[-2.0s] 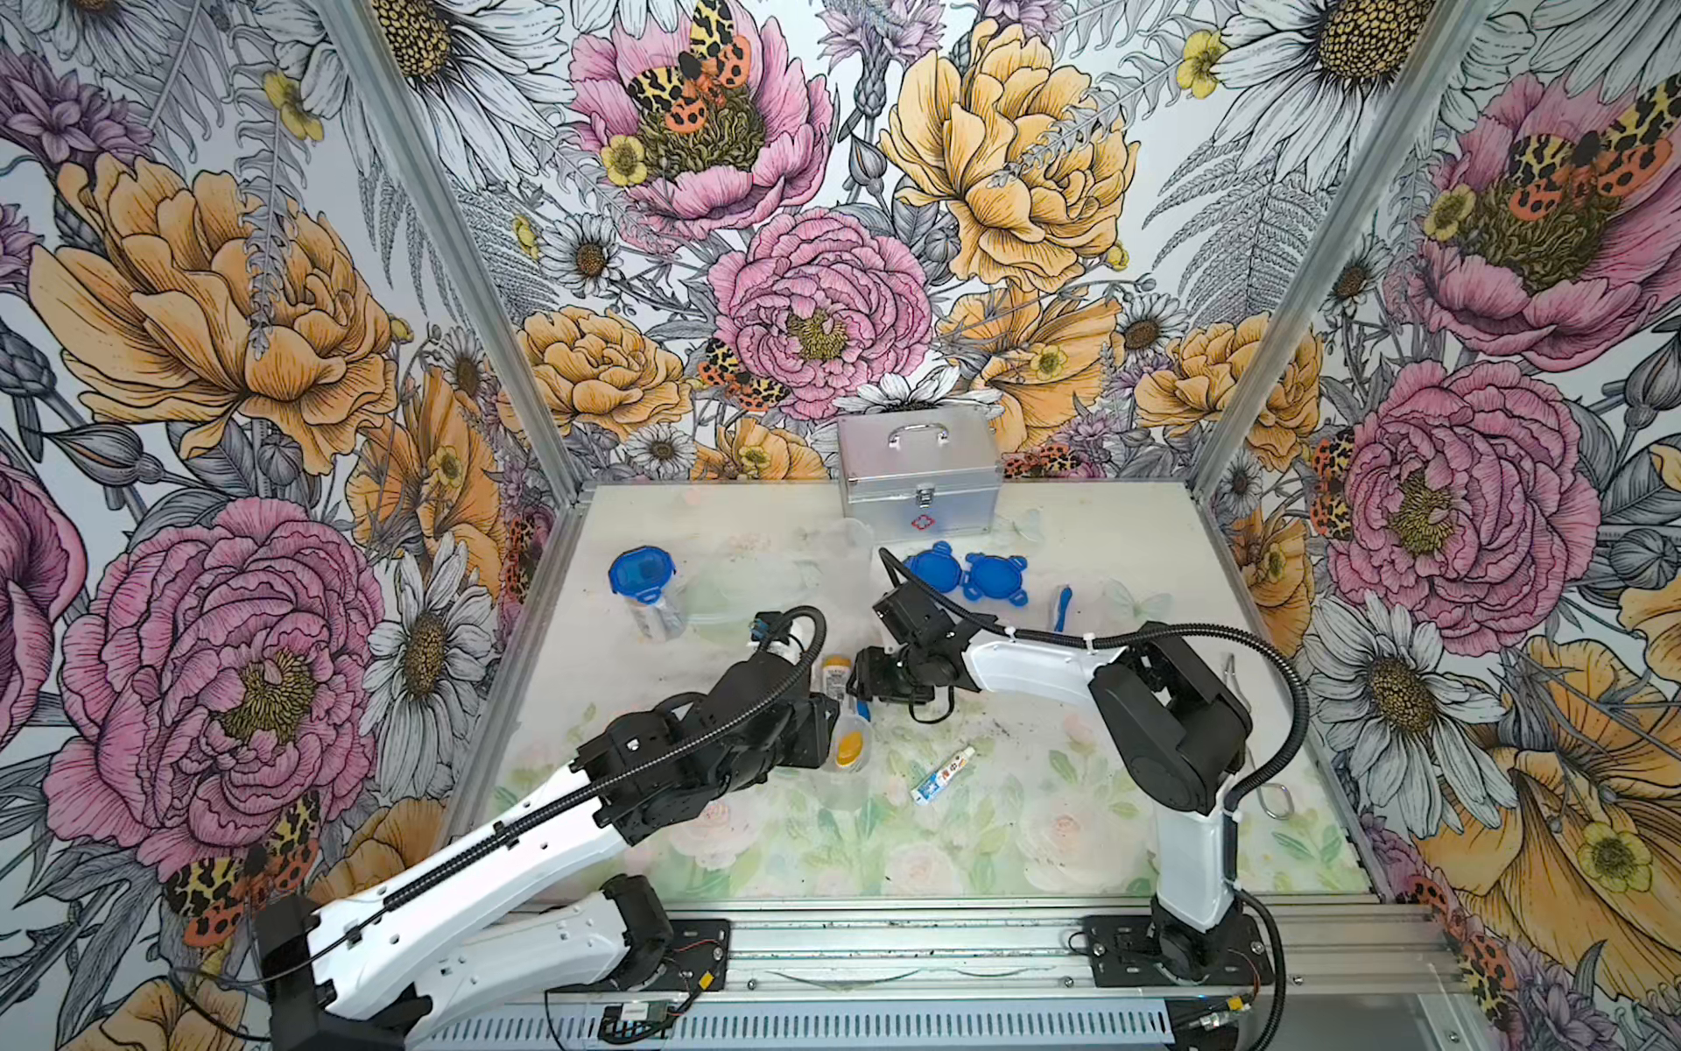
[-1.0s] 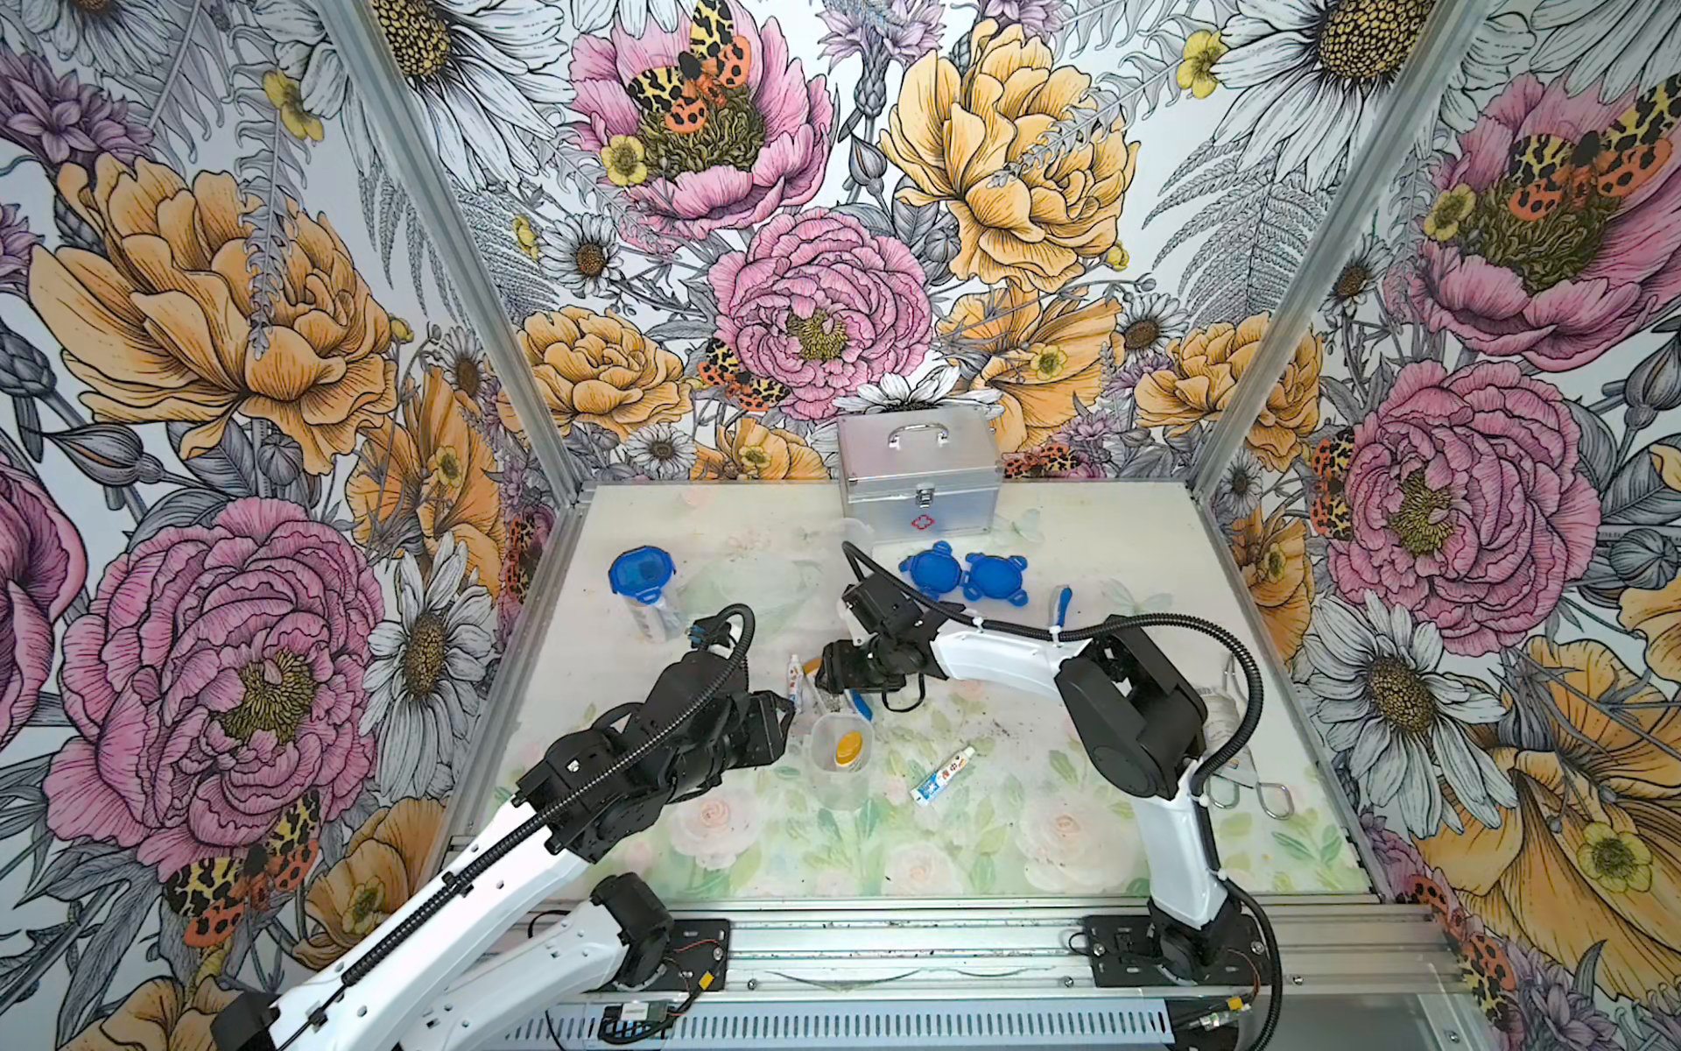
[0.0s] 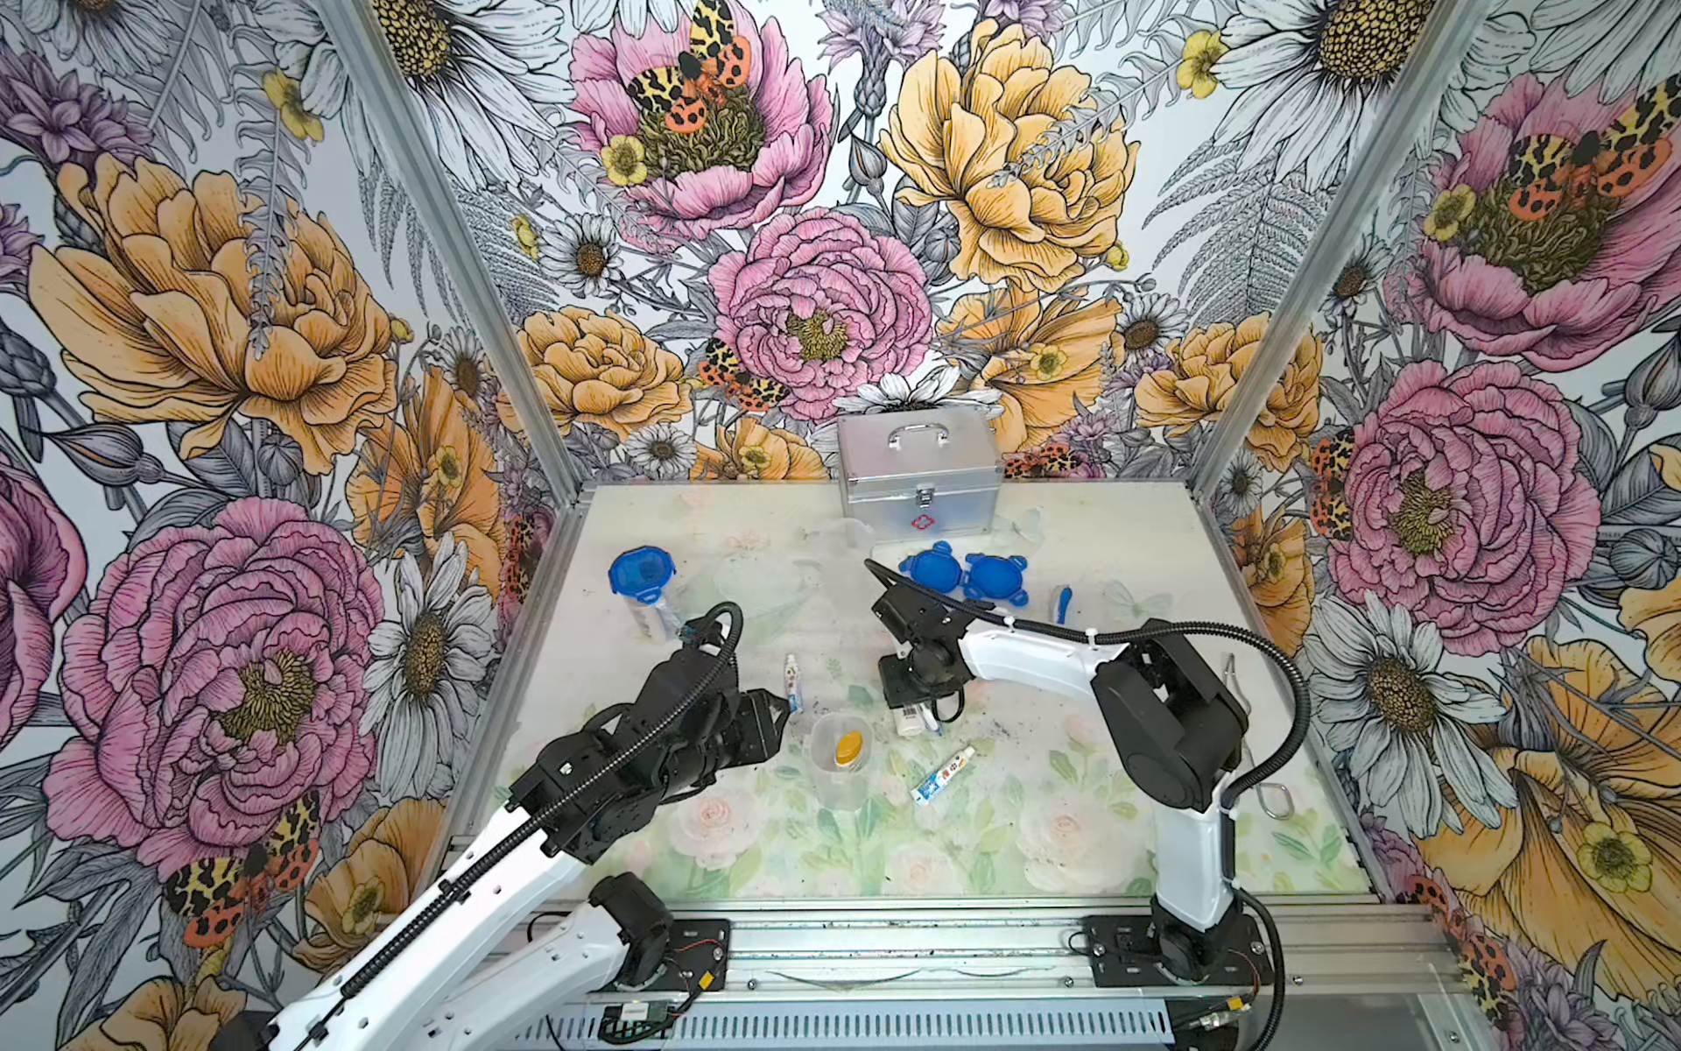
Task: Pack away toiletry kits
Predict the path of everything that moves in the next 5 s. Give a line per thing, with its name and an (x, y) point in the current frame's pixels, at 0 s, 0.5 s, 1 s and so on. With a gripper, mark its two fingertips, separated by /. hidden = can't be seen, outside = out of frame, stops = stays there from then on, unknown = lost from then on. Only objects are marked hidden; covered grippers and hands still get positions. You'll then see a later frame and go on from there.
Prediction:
white bottle with orange cap: (906, 704) (913, 704) (914, 704) (912, 702) (909, 694) (877, 675) (857, 688) (839, 702) (834, 721) (825, 728) hidden
robot's left gripper: (755, 713)/(787, 707) (755, 714)/(789, 708) (754, 715)/(788, 709) (754, 716)/(791, 709) (770, 711)/(817, 697) (801, 692)/(848, 672) (826, 682)/(861, 665) (837, 687)/(848, 681) (819, 685)/(835, 685) (821, 687)/(838, 691) (826, 692)/(843, 697)
robot's right gripper: (886, 696)/(916, 689) (899, 703)/(944, 690) (890, 690)/(924, 682) (893, 708)/(919, 701) (900, 706)/(921, 699) (868, 706)/(886, 691) (843, 725)/(860, 707) (836, 729)/(853, 711) (884, 697)/(927, 675) (941, 699)/(991, 697) (935, 718)/(985, 718)

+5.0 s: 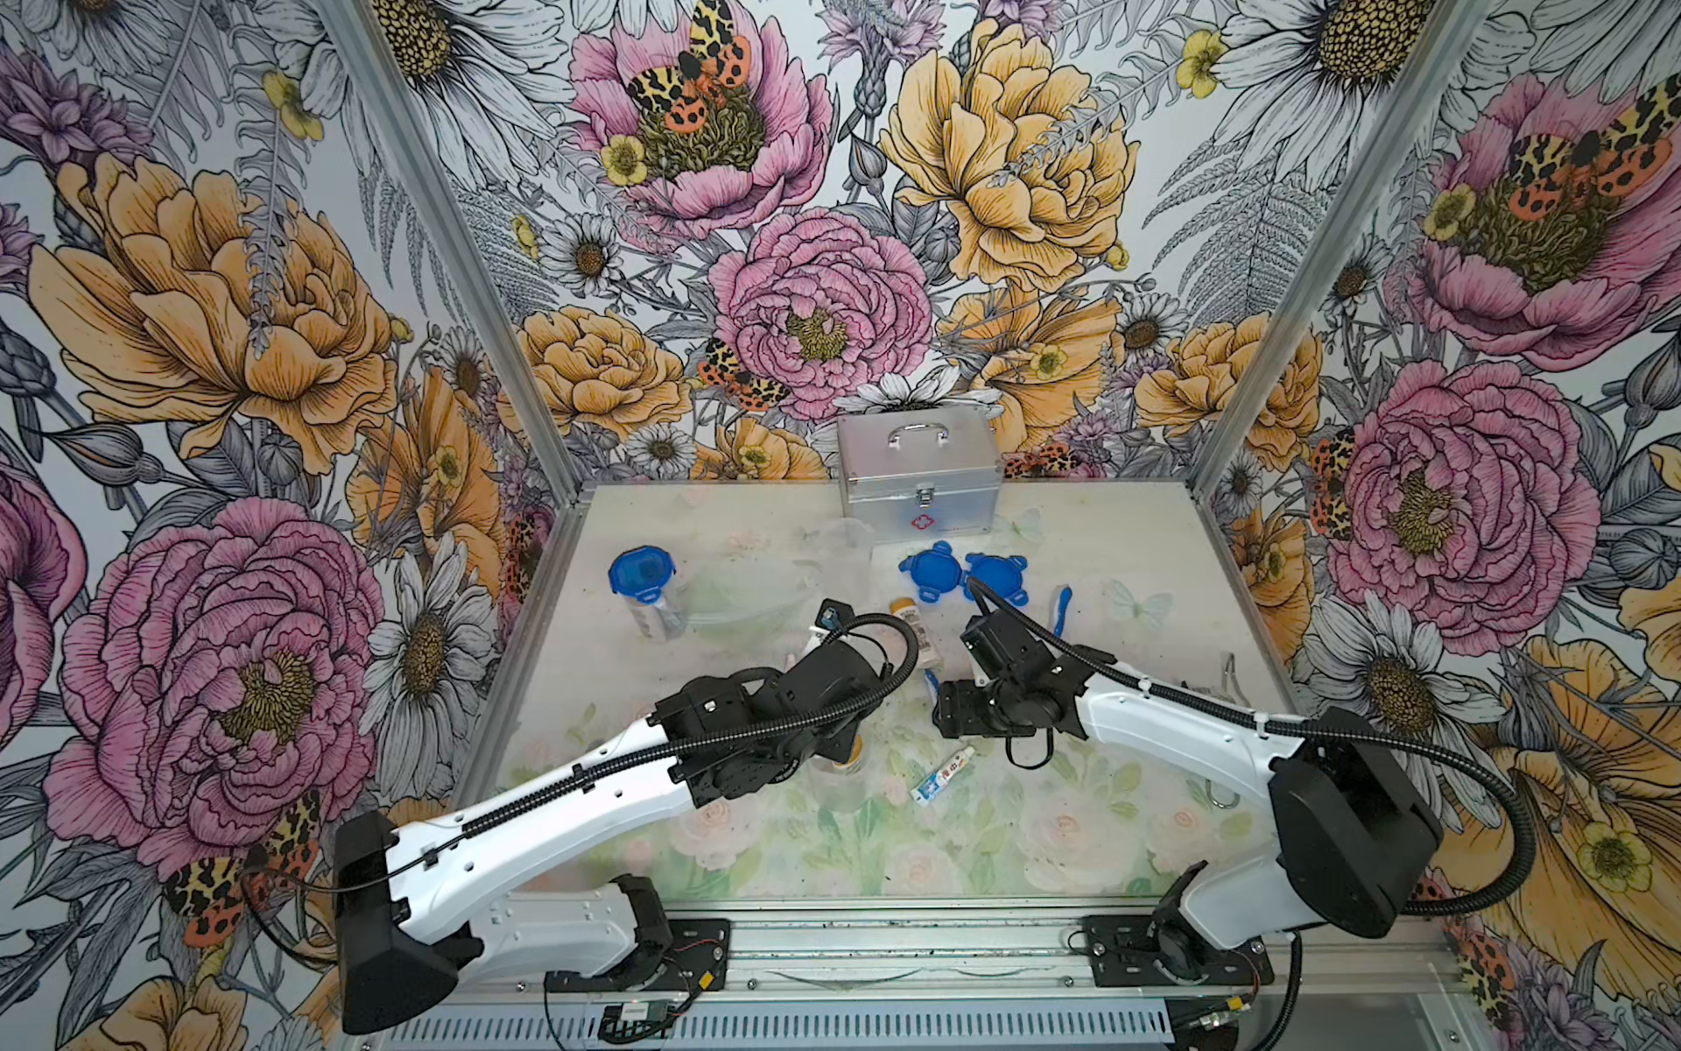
blue toothbrush: (940, 702) hidden hidden (942, 693) (924, 674) (889, 684) (868, 698) (861, 706) (846, 719) (832, 735) hidden
robot's left gripper: (826, 692)/(843, 697) (827, 707)/(844, 714) (817, 710)/(847, 719) (798, 703)/(835, 709) (775, 688)/(834, 680) (816, 671)/(876, 657) (832, 674)/(870, 663) (847, 679)/(856, 676) (838, 696)/(848, 696) (819, 698)/(830, 699) (823, 715)/(833, 717)
robot's right gripper: (935, 718)/(985, 718) (923, 710)/(970, 710) (928, 706)/(955, 704) (936, 708)/(949, 706) (922, 684)/(934, 680) (868, 697)/(879, 689) (851, 705)/(862, 697) (846, 711)/(857, 702) (848, 712)/(890, 686) (883, 692)/(936, 675) (898, 678)/(957, 668)

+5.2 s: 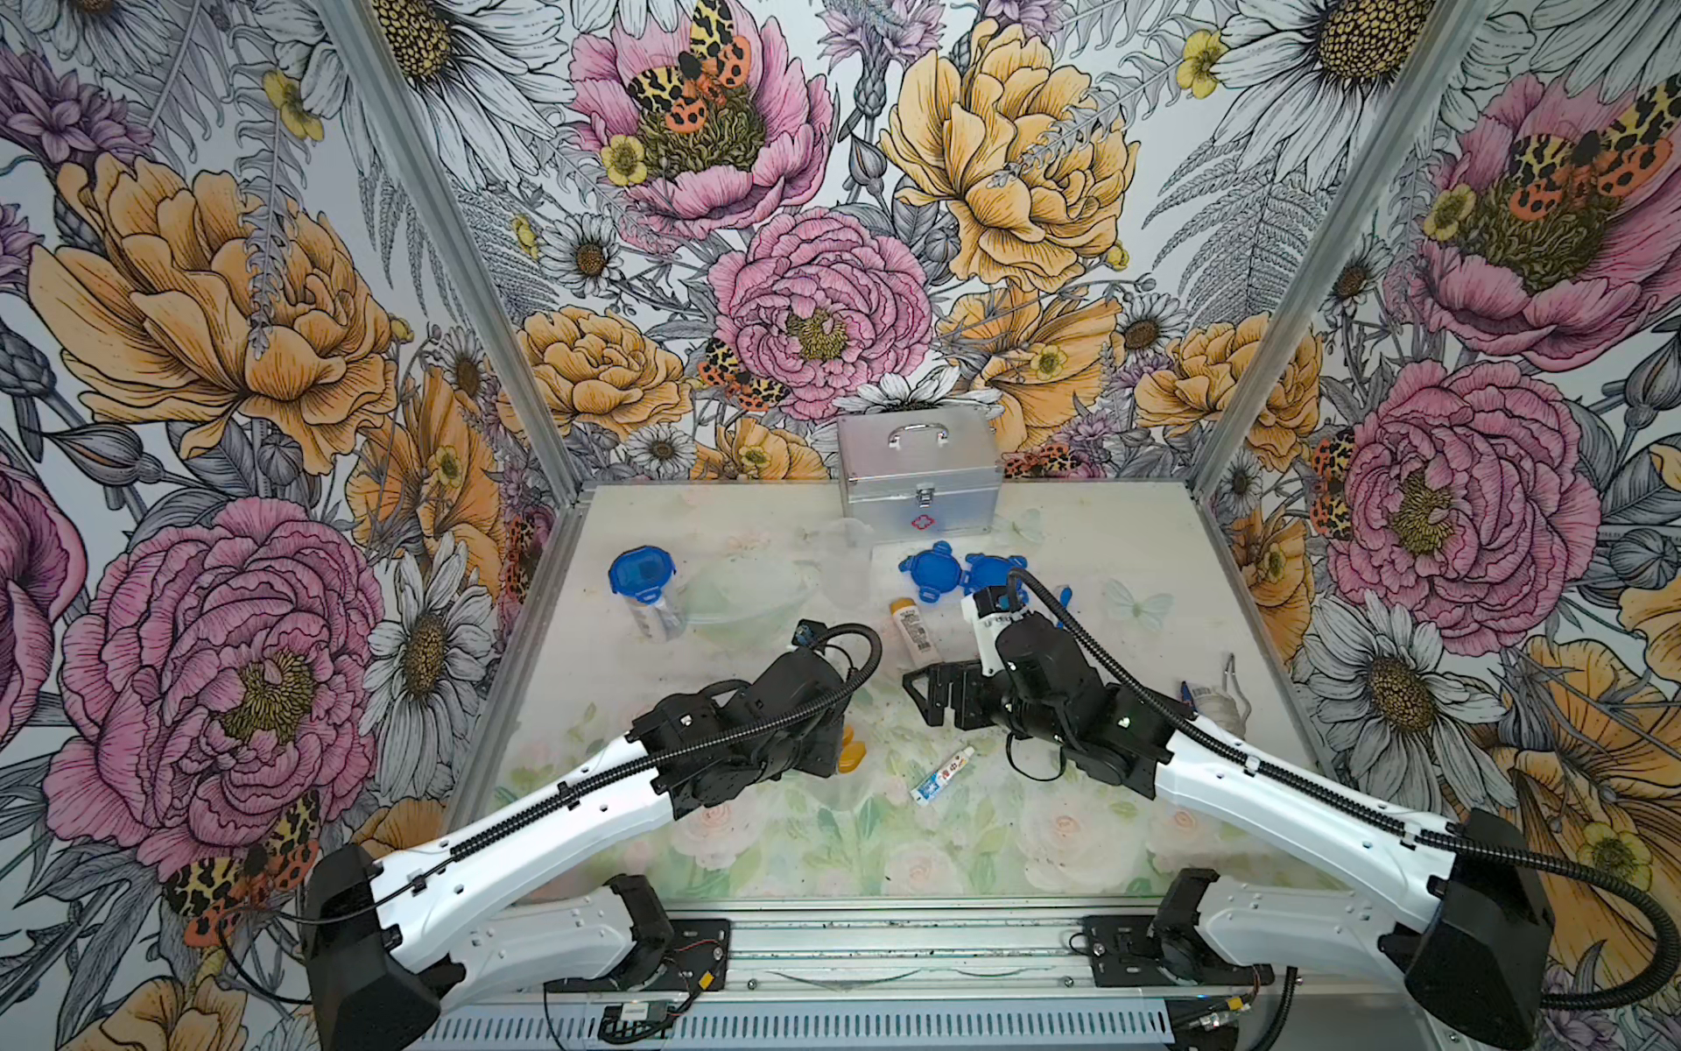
small toothpaste tube: (943, 772) (943, 772) (943, 772) (943, 772) (940, 772) (946, 778) (955, 754) (936, 716) (905, 715) (896, 716) (855, 716)
robot's left gripper: (821, 720)/(831, 723) (807, 720)/(841, 728) (785, 672)/(824, 670) (784, 673)/(826, 673) (765, 675)/(807, 673) (768, 676)/(809, 675) (792, 694)/(840, 693) (840, 690)/(886, 687) (882, 678)/(918, 675) (892, 684)/(906, 683) (855, 681)/(865, 681)
robot's right gripper: (906, 679)/(965, 673) (920, 671)/(980, 669) (954, 730)/(1017, 744) (936, 766)/(988, 774) (925, 781)/(956, 781) (939, 781)/(952, 780) (959, 754)/(965, 753) (928, 725)/(934, 722) (895, 716)/(899, 714) (887, 715)/(891, 712) (862, 722)/(907, 697)

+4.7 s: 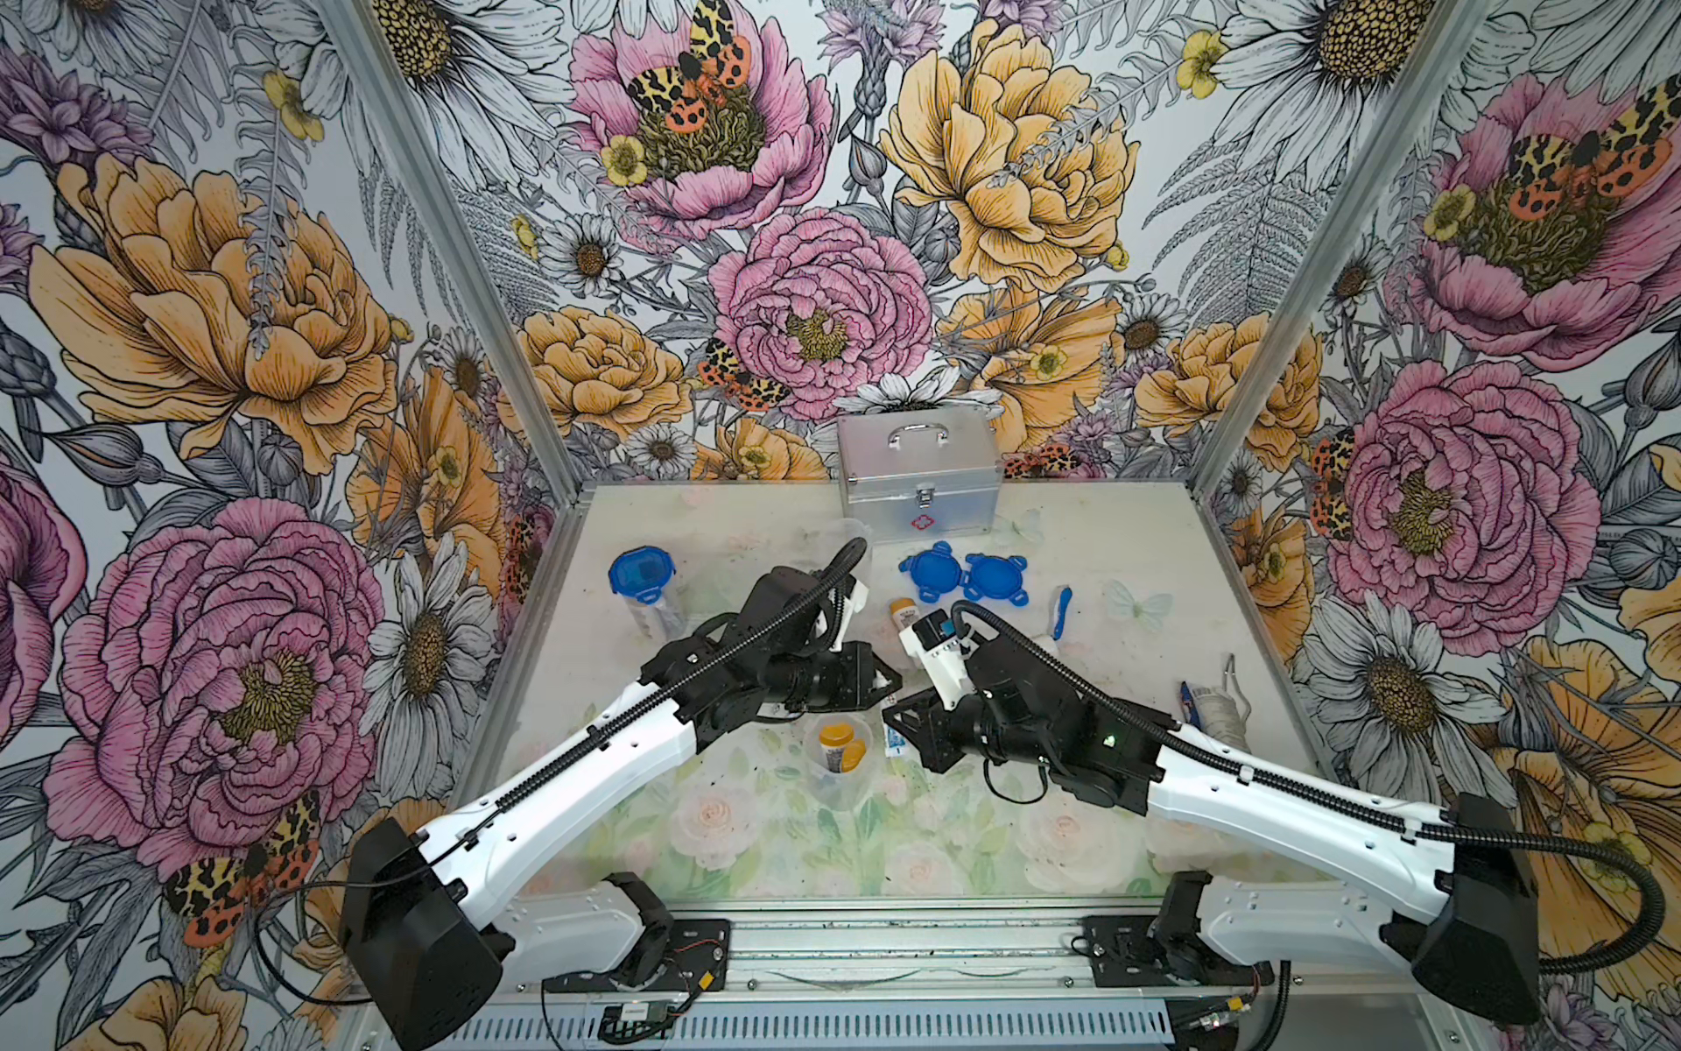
small toothpaste tube: (893, 717) (830, 715) (830, 735) hidden hidden hidden (833, 762) stops
robot's left gripper: (892, 685)/(901, 684) (827, 676)/(837, 677) (833, 694)/(844, 696) (835, 707)/(846, 711) (828, 710)/(857, 722) (787, 695)/(850, 707) (765, 695)/(834, 692) (771, 694)/(841, 688) (768, 689)/(837, 681) (768, 676)/(837, 664) (765, 674)/(833, 659)
robot's right gripper: (883, 715)/(889, 711) (871, 714)/(921, 690) (917, 691)/(977, 681) (930, 689)/(992, 683) (936, 685)/(998, 682) (948, 677)/(1014, 680) (927, 660)/(990, 661) (937, 628)/(996, 632) (976, 570)/(1033, 580) stops

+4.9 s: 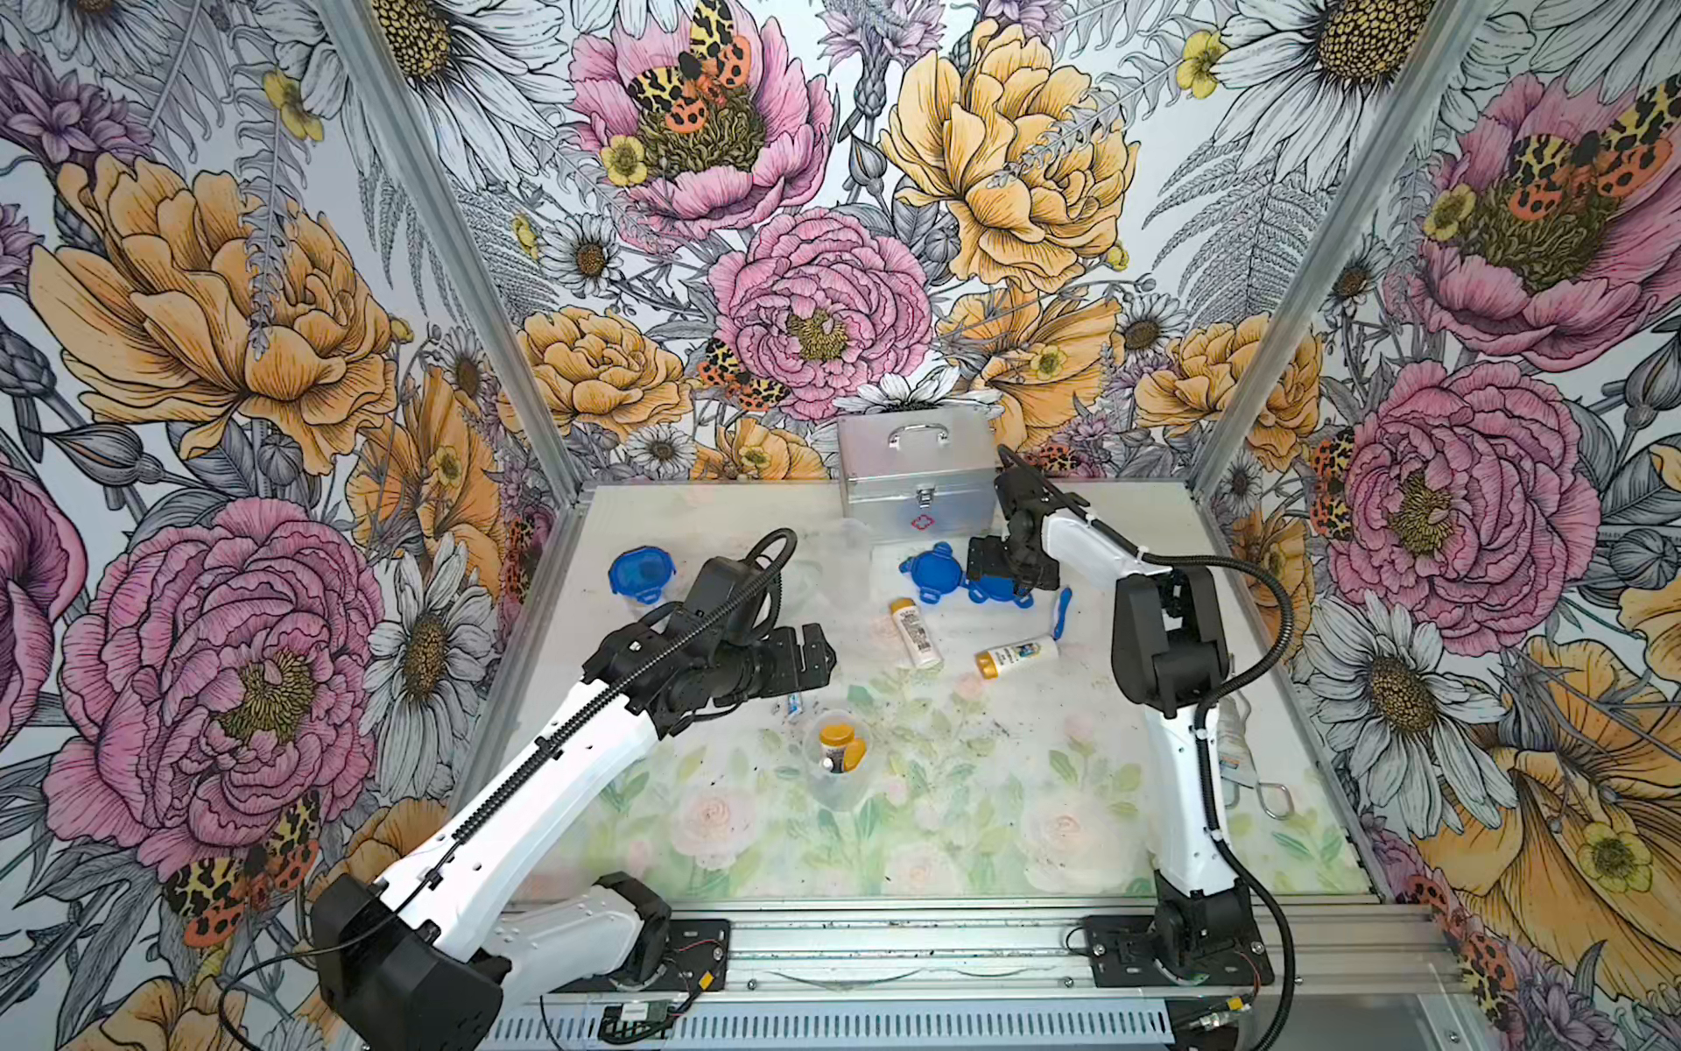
blue snap lid: (998, 581) (995, 581) (1003, 581) (977, 597) (896, 661) (841, 696) (851, 712) (874, 722) (884, 723) stops
robot's left gripper: (765, 673)/(833, 658) (764, 672)/(832, 656) (758, 673)/(825, 657) (738, 684)/(803, 662) (724, 702)/(787, 676) (700, 729)/(757, 689) (727, 725)/(734, 720) (770, 729)/(770, 728) (807, 740)/(808, 739) (821, 748)/(822, 748) (820, 760)/(821, 759)
robot's right gripper: (974, 574)/(1030, 581) (975, 578)/(1024, 580) (979, 577)/(1029, 576) (960, 588)/(1014, 579) (888, 669)/(938, 635) (826, 729)/(865, 681) (824, 728)/(880, 697) (847, 724)/(909, 702) (852, 728)/(914, 707) (863, 731)/(925, 710) (868, 729)/(930, 706)

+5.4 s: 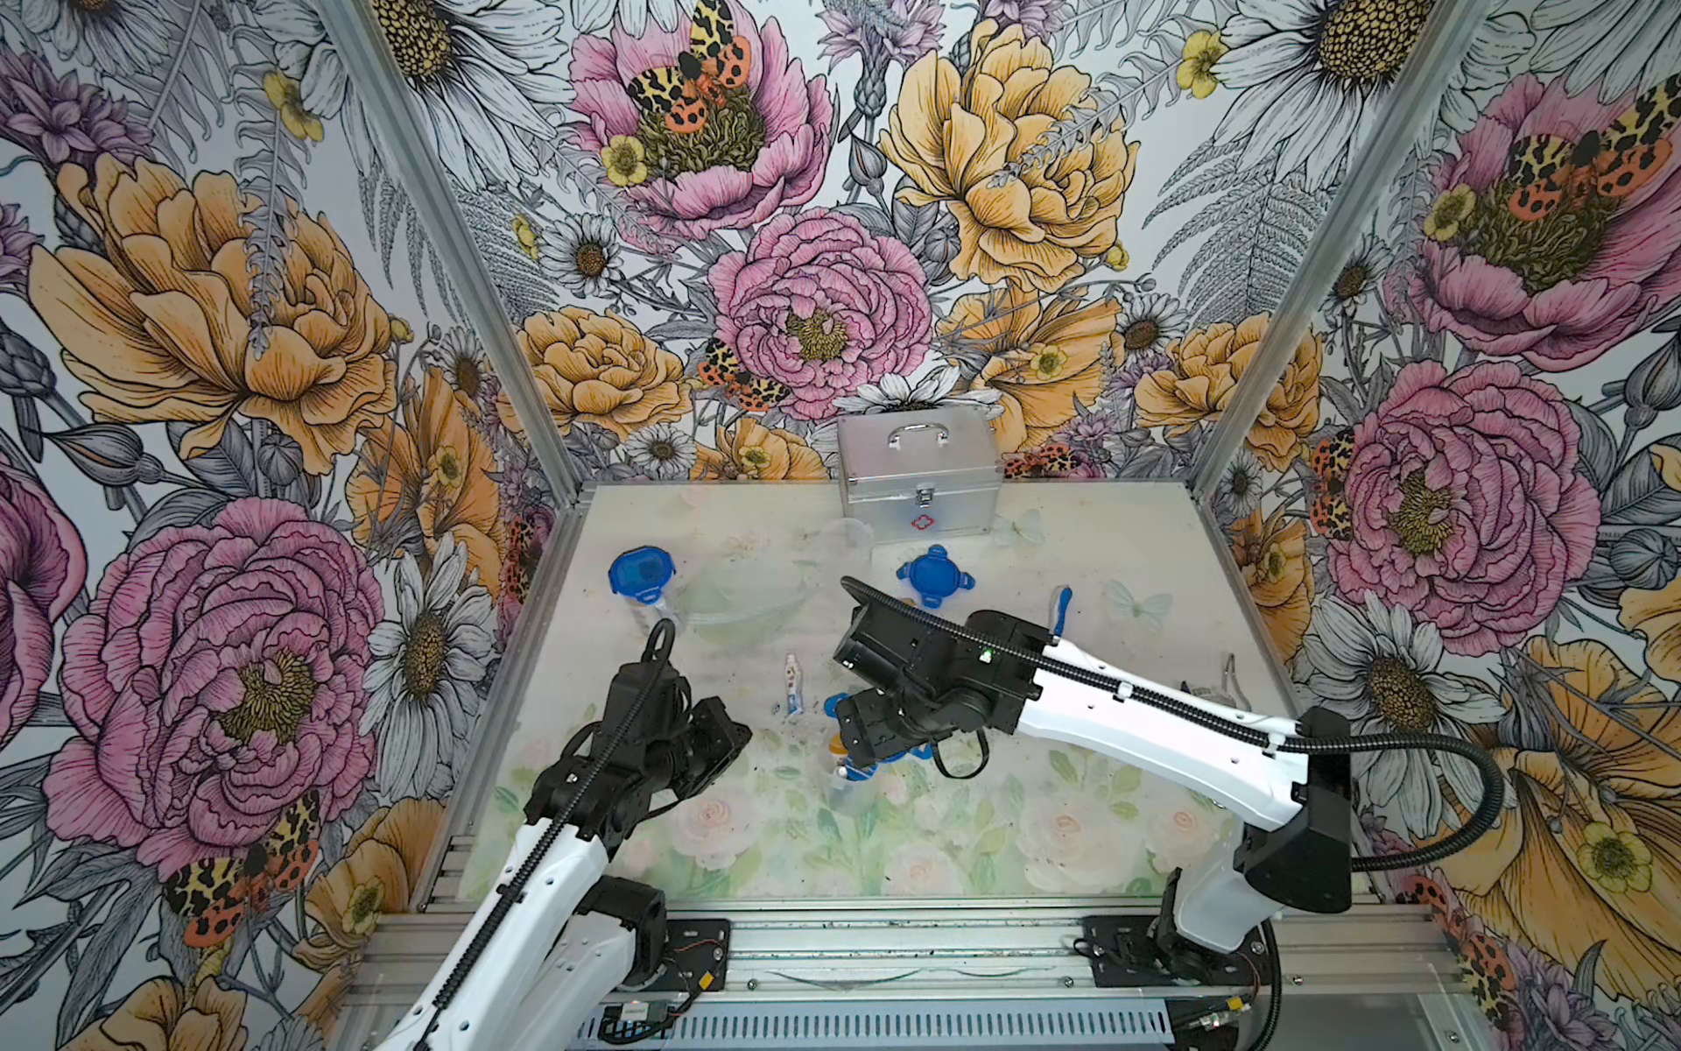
blue snap lid: (877, 733) (859, 759) (861, 757) (856, 753) stops
robot's left gripper: (749, 734)/(750, 733) (739, 719)/(742, 716) (740, 719)/(745, 715) (740, 720)/(745, 717) (740, 721)/(745, 717) (743, 723)/(748, 719) (743, 730)/(748, 726) (743, 733)/(748, 729) (736, 731)/(753, 719) (728, 721)/(759, 703) (765, 688)/(816, 686)
robot's right gripper: (847, 738)/(911, 712) (821, 761)/(885, 734) (825, 760)/(889, 733) (818, 758)/(881, 730) (818, 757)/(881, 729) (819, 757)/(881, 730) (819, 760)/(882, 733) (819, 761)/(882, 733) (816, 766)/(888, 734) (812, 762)/(885, 729) (847, 737)/(922, 719)

